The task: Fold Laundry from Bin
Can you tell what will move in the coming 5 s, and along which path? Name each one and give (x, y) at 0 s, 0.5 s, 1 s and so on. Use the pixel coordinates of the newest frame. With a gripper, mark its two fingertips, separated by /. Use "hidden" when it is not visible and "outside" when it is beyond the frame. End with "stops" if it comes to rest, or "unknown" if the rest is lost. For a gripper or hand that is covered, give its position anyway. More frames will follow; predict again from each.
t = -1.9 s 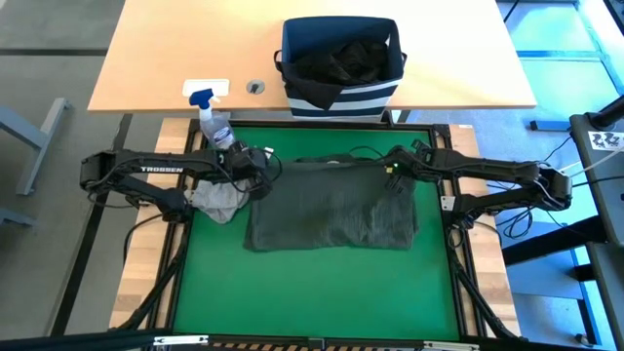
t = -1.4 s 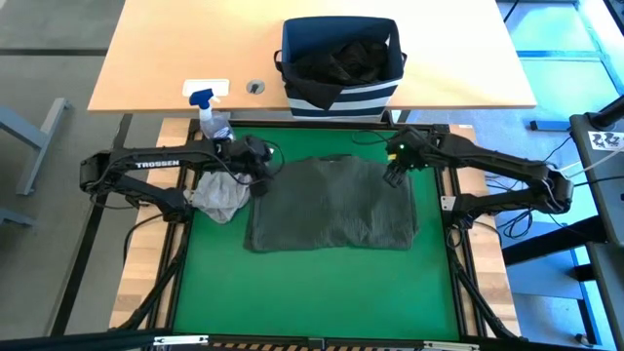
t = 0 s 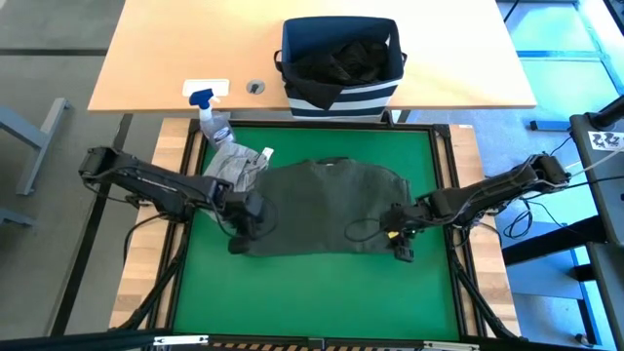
dark green T-shirt: (329, 209) (328, 210) (327, 212) (327, 212) (327, 212) (327, 212) (327, 212) (327, 213) (328, 223) (331, 238) (334, 249)
robot's left gripper: (260, 232)/(259, 241) (257, 233)/(256, 241) (255, 235)/(253, 246) (276, 205)/(275, 217) (272, 226)/(268, 238) (255, 254)/(252, 266) (253, 251)/(251, 263) (251, 256)/(251, 260) (252, 256)/(252, 256) (252, 271)/(252, 271) (244, 295)/(244, 296)
robot's right gripper: (387, 248)/(387, 236) (384, 248)/(386, 236) (396, 258)/(395, 243) (387, 230)/(387, 212) (390, 252)/(389, 234) (395, 260)/(394, 242) (390, 260)/(389, 242) (394, 258)/(393, 244) (399, 248)/(399, 244) (404, 255)/(404, 254) (421, 283)/(421, 283)

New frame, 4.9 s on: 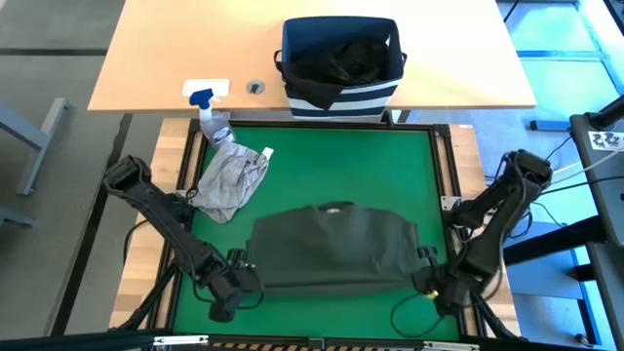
dark green T-shirt: (333, 251) (336, 242) (334, 236) (334, 229) stops
robot's left gripper: (242, 293)/(242, 293) (254, 248)/(254, 248) (251, 225)/(251, 225) (253, 214)/(253, 217) (255, 206)/(257, 215) (281, 233)/(282, 241) (259, 236)/(261, 242) (309, 213)/(311, 220) (315, 213)/(316, 218) (307, 209)/(308, 214) (291, 237)/(291, 242)
robot's right gripper: (421, 285)/(421, 284) (416, 245)/(416, 245) (413, 220)/(413, 219) (409, 206)/(409, 205) (409, 203)/(418, 193) (366, 220)/(369, 209) (382, 228)/(386, 217) (343, 216)/(346, 204) (331, 215)/(335, 204) (335, 216)/(339, 205) (330, 235)/(330, 222)

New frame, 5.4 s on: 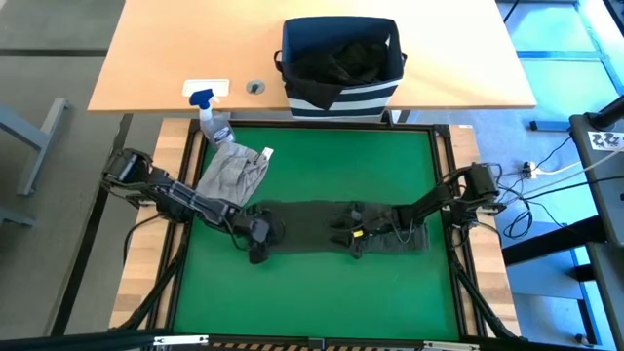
dark green T-shirt: (337, 227) (335, 228) (335, 227) (329, 232) (326, 233) (301, 232) stops
robot's left gripper: (268, 238)/(269, 242) (289, 225)/(290, 230) (267, 224)/(268, 229) (288, 220)/(289, 226) (288, 235)/(288, 240) (275, 231)/(275, 236) (306, 223)/(307, 229) (309, 216)/(308, 221) (310, 208)/(310, 213) (310, 212)/(310, 217) (318, 236)/(317, 241)
robot's right gripper: (335, 241)/(336, 229) (325, 230)/(326, 217) (332, 222)/(334, 210) (339, 226)/(339, 214) (396, 266)/(397, 253) (421, 280)/(423, 267) (388, 264)/(398, 254) (379, 253)/(392, 253) (371, 247)/(383, 247) (372, 247)/(376, 247) (375, 245)/(375, 245)

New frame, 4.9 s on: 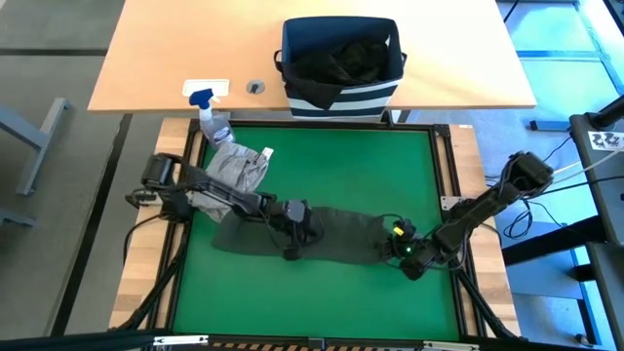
dark green T-shirt: (302, 232) (305, 232) (298, 228) (286, 227) (277, 226) (270, 226) (266, 226) (265, 226) (268, 229) stops
robot's left gripper: (319, 236)/(318, 242) (323, 238)/(323, 243) (296, 228)/(295, 234) (285, 231)/(285, 236) (272, 223)/(271, 228) (243, 224)/(244, 229) (244, 224)/(245, 228) (235, 222)/(236, 227) (230, 195)/(232, 200) (233, 210)/(236, 216) (236, 225)/(242, 234)
robot's right gripper: (376, 245)/(376, 245) (363, 241)/(363, 241) (352, 229)/(352, 229) (328, 224)/(328, 224) (295, 220)/(296, 220) (282, 221)/(282, 221) (255, 220)/(255, 220) (251, 222)/(254, 222) (246, 216)/(253, 216) (257, 215)/(264, 208) (300, 227)/(308, 216)

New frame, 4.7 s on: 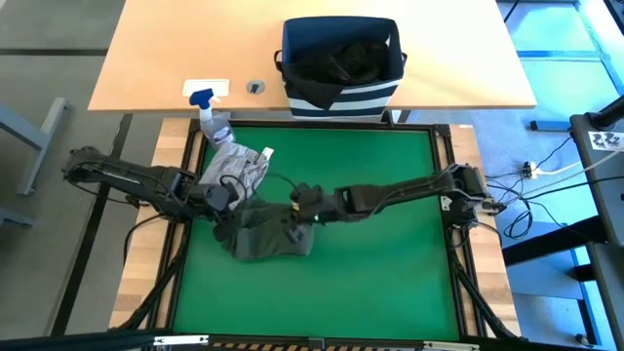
robot's left gripper: (236, 219)/(240, 228) (238, 227)/(245, 234) (240, 219)/(245, 226) (243, 224)/(244, 226) (239, 212)/(239, 212) (233, 214)/(234, 216) (253, 213)/(253, 220) (239, 228)/(242, 234) (248, 233)/(249, 240) (239, 230)/(241, 236) (249, 233)/(249, 240)
robot's right gripper: (280, 220)/(288, 211) (300, 225)/(308, 214) (300, 224)/(307, 213) (299, 223)/(308, 212) (299, 224)/(308, 213) (299, 225)/(308, 214) (279, 235)/(286, 223) (282, 251)/(287, 239) (279, 234)/(284, 220) (291, 221)/(296, 210) (278, 215)/(284, 203)

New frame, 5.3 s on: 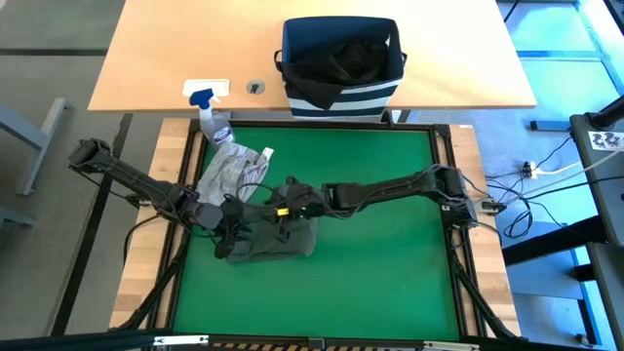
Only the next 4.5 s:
robot's left gripper: (251, 233)/(251, 240) (249, 230)/(249, 237) (239, 234)/(240, 240) (249, 238)/(248, 245) (239, 248)/(239, 254) (259, 216)/(260, 226) (264, 213)/(267, 225) (267, 215)/(268, 224) (269, 222)/(269, 222) (270, 220)/(270, 220)
robot's right gripper: (261, 216)/(266, 203) (273, 233)/(276, 221) (282, 231)/(286, 220) (269, 251)/(270, 238) (280, 253)/(281, 240) (304, 244)/(307, 230) (329, 257)/(331, 244) (328, 259)/(330, 246) (311, 235)/(316, 227) (298, 226)/(308, 219)

